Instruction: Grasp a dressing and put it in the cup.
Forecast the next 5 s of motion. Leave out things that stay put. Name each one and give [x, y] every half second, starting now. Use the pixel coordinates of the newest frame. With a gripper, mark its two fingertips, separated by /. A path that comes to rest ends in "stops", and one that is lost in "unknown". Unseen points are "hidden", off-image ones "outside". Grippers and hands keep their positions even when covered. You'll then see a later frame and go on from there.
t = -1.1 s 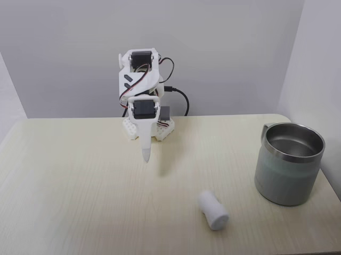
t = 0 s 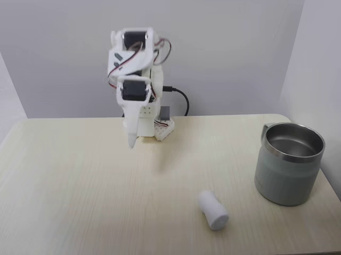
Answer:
white gauze roll: [214, 210] [214, 210] [214, 210] [213, 210] [209, 212] [207, 207] [218, 167] [231, 117] hidden hidden hidden
white robot gripper: [132, 145]/[131, 148] [128, 159]/[158, 169] [157, 182]/[201, 187] [188, 205]/[237, 203] [196, 216]/[222, 212] [199, 213]/[219, 209] [210, 173]/[229, 170] [223, 125]/[242, 123] [247, 126]/[274, 122] [270, 128]/[306, 121] [294, 129]/[338, 121]

